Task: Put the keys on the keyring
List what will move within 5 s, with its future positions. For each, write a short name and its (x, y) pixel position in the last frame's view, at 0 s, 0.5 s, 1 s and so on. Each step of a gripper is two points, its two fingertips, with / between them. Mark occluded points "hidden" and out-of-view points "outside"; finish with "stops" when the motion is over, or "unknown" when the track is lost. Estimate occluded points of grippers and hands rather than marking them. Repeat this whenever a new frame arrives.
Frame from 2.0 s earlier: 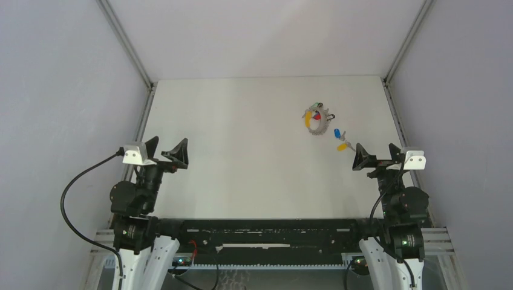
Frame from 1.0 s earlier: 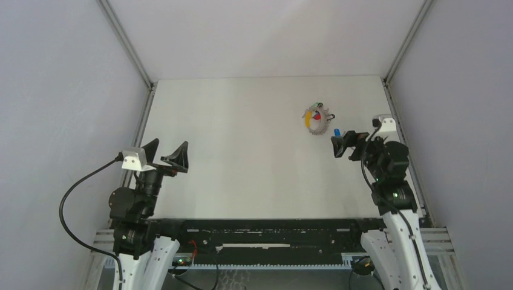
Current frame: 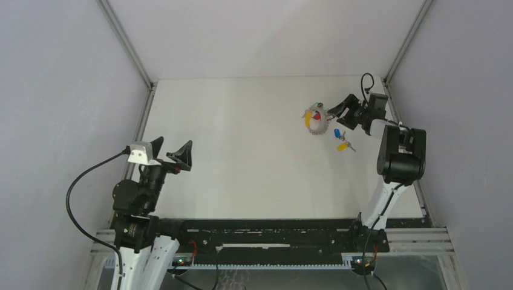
large metal keyring with yellow grip and tagged keys: (317, 119) (317, 119) (303, 129) (288, 139) (275, 149) (271, 158) (268, 161) (266, 162) (267, 157) (261, 150) (262, 153)
robot's left gripper: (164, 136)/(190, 139) (166, 136)/(191, 139) (167, 136)/(192, 139) (169, 136)/(194, 140) (193, 141)/(212, 142) (229, 159)/(243, 159) (246, 161)/(256, 160) (255, 161)/(261, 159) (260, 154)/(262, 154) (258, 143)/(259, 143) (260, 145)/(261, 146)
robot's right gripper: (328, 111)/(337, 119) (321, 115)/(327, 121) (316, 119)/(318, 121) (305, 127)/(305, 127) (284, 145)/(285, 145) (280, 153)/(280, 152) (275, 156)/(275, 155) (271, 156)/(271, 155) (266, 159)/(272, 153) (276, 161)/(286, 150) (270, 160)/(277, 149)

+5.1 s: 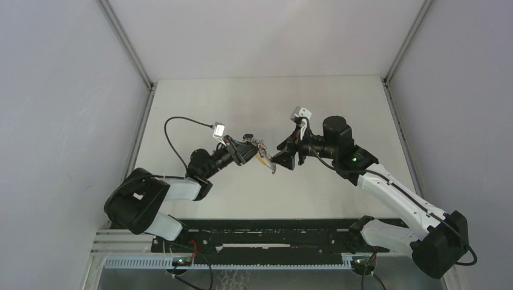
large metal keyring with yellow grip and tagged keys: (262, 154) (262, 156) (262, 157) (261, 156) (258, 152) (255, 148) stops
robot's left gripper: (260, 146)/(261, 146) (261, 147)/(262, 148) (261, 149)/(262, 150) (260, 150)/(261, 151) (255, 145)/(257, 146) (252, 140)/(253, 140) (247, 140)/(249, 140) (246, 141)/(248, 141) (244, 142)/(246, 142) (248, 143)/(249, 143) (249, 145)/(251, 145)
robot's right gripper: (270, 159)/(276, 148) (266, 159)/(269, 152) (267, 160)/(268, 157) (266, 162)/(268, 157) (262, 164)/(267, 156) (261, 158)/(267, 149) (254, 154)/(260, 146) (248, 150)/(254, 141) (252, 145)/(253, 144) (257, 145)/(258, 144) (260, 146)/(260, 145)

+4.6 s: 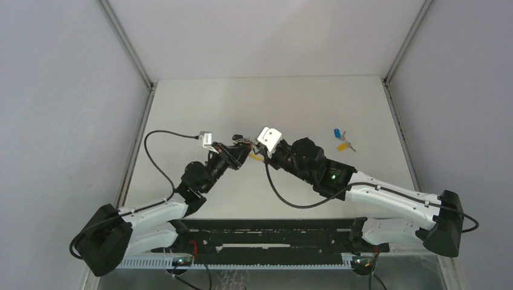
large metal keyring with yellow grip and tagged keys: (253, 149) (252, 150) (252, 151) (251, 152) (250, 155) (249, 158) (248, 158) (247, 159) (250, 170) (247, 166) (248, 162)
robot's left gripper: (248, 144)/(250, 144) (251, 146)/(252, 146) (243, 144)/(245, 144) (241, 148)/(243, 148) (240, 154)/(242, 155) (239, 156)/(242, 156) (239, 156)/(242, 156) (241, 157)/(243, 157) (243, 160)/(243, 160) (239, 153)/(239, 153) (240, 150)/(240, 150)
robot's right gripper: (258, 145)/(259, 144) (262, 146)/(262, 145) (267, 146)/(268, 144) (267, 158)/(270, 148) (257, 169)/(257, 161) (257, 164)/(258, 160) (256, 162)/(257, 156) (257, 155)/(257, 154) (262, 160)/(263, 159) (259, 181)/(262, 169) (261, 172)/(265, 161)

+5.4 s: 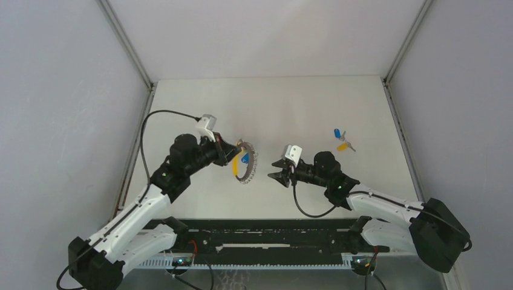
robot's right gripper: (268, 173)/(271, 164) (259, 169)/(261, 162) (251, 177)/(252, 173) (251, 175)/(252, 172) (251, 174)/(252, 172) (250, 174)/(251, 171) (250, 174)/(251, 171) (250, 173)/(251, 170) (250, 171)/(251, 169) (251, 169)/(251, 169) (256, 166)/(256, 166)

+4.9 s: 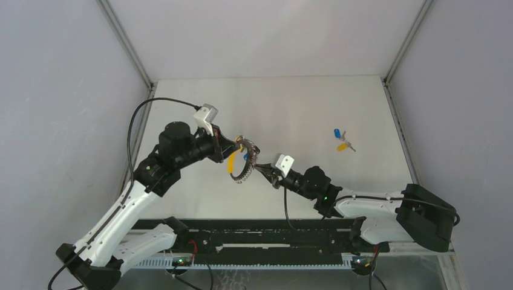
robot's right gripper: (254, 166)/(254, 165) (258, 167)/(258, 167) (256, 167)/(257, 165) (256, 171)/(257, 168) (257, 175)/(258, 173) (254, 178)/(255, 176) (251, 178)/(252, 177) stops

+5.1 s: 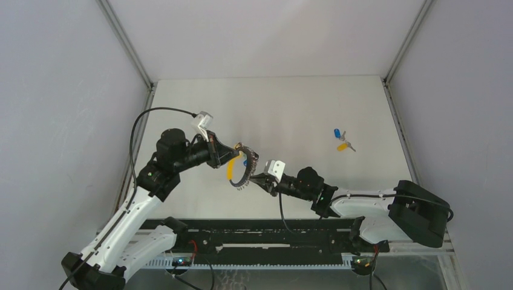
large metal keyring with yellow grip and tagged keys: (242, 166) (242, 166) (241, 167) (240, 169) (242, 171) (242, 170) (243, 167) (243, 167) (248, 169) (256, 173) (256, 174)
robot's left gripper: (238, 152)/(238, 152) (238, 152)/(238, 152) (238, 154)/(238, 154) (237, 155)/(237, 155) (239, 157)/(239, 157) (239, 157)/(239, 157) (238, 153)/(238, 153) (236, 154)/(238, 155) (230, 160)/(239, 160) (220, 157)/(230, 160) (240, 161)/(246, 164)
robot's right gripper: (249, 179)/(249, 178) (251, 177)/(251, 175) (251, 177)/(252, 174) (251, 177)/(252, 175) (250, 178)/(251, 176) (250, 177)/(250, 176) (253, 174)/(253, 174) (256, 170)/(256, 170) (257, 163)/(257, 163) stops

